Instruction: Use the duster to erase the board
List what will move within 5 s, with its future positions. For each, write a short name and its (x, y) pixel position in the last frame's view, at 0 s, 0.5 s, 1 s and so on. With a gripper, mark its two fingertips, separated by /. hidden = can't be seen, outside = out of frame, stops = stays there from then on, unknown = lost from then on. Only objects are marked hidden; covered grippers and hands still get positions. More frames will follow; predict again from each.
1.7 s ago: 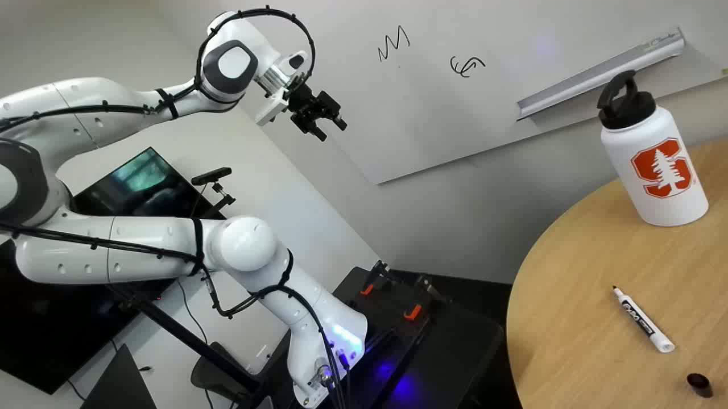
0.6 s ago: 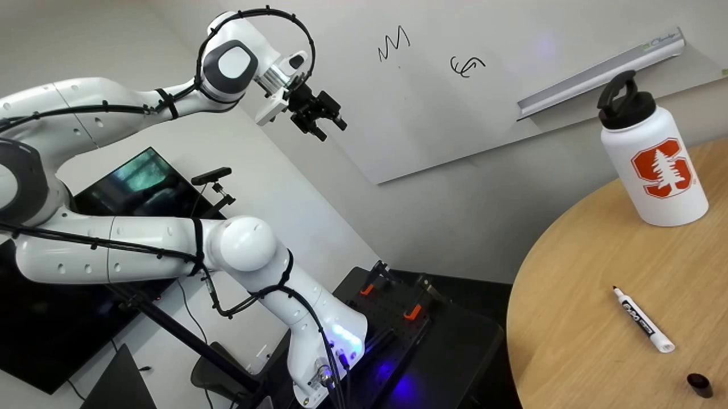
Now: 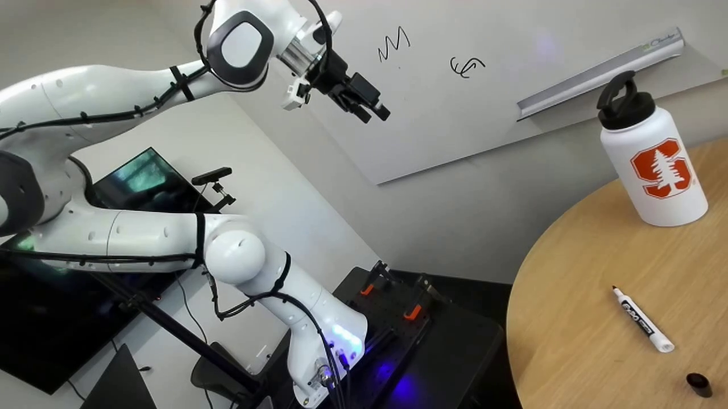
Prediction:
gripper: (387, 116)/(369, 120) (448, 147)/(431, 133) (455, 147)/(440, 131) (511, 221)/(505, 188) (589, 385)/(591, 318) (627, 369)/(624, 300) (617, 400)/(617, 331) outside/(613, 365) outside/(623, 386) outside/(637, 405) outside/(639, 407)

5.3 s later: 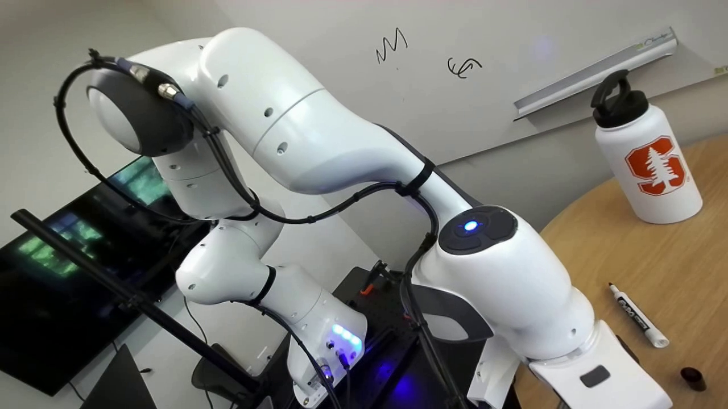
black whiteboard duster: hidden hidden hidden (593, 264) (541, 190) (526, 174) (473, 131) (423, 82) (395, 51) (382, 34) (365, 11)
gripper: outside outside outside (619, 320)/(608, 287) (543, 189)/(529, 178) (545, 188)/(530, 179) (482, 135)/(467, 135) (422, 74)/(410, 81) (405, 53)/(394, 62) (383, 24)/(373, 39) outside/(358, 12)

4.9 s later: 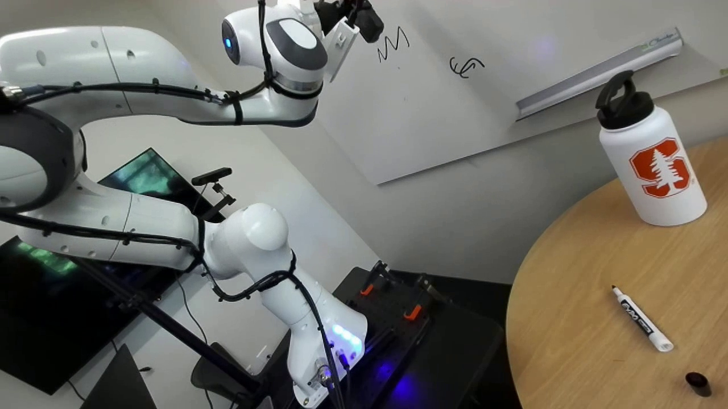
black whiteboard duster: (364, 15) (369, 0) hidden hidden hidden hidden hidden hidden hidden hidden hidden
gripper: (366, 3)/(358, 22) outside outside outside outside outside outside outside outside outside outside

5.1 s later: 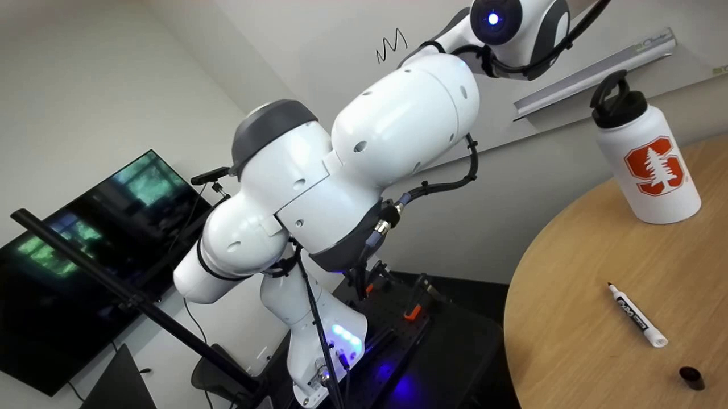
black whiteboard duster: hidden hidden (506, 0) (459, 16) (410, 22) (408, 32) (421, 47) (440, 89) (462, 147) (469, 163) (489, 196)
gripper: outside outside outside/(495, 1) (463, 7)/(450, 26) (408, 13)/(399, 34) (418, 18)/(407, 41) (423, 26)/(410, 48) (458, 79)/(440, 99) (479, 146)/(456, 161) (481, 156)/(458, 169) (506, 198)/(481, 207)

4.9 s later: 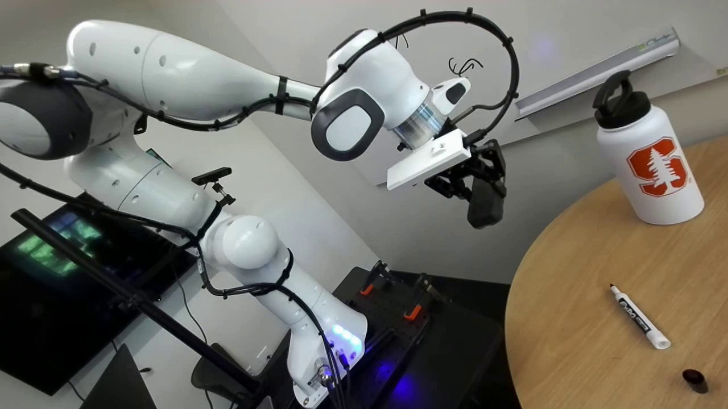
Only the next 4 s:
black whiteboard duster: (487, 194) (502, 208) (518, 223) (534, 236) (553, 247) (572, 257) (584, 268) (591, 275) (593, 277)
gripper: (502, 192)/(478, 201) (516, 224)/(491, 229) (522, 227)/(497, 230) (552, 242)/(525, 245) (582, 264)/(552, 265) (594, 263)/(564, 267) (595, 267)/(565, 273) (600, 254)/(553, 268) (522, 226)/(485, 245)

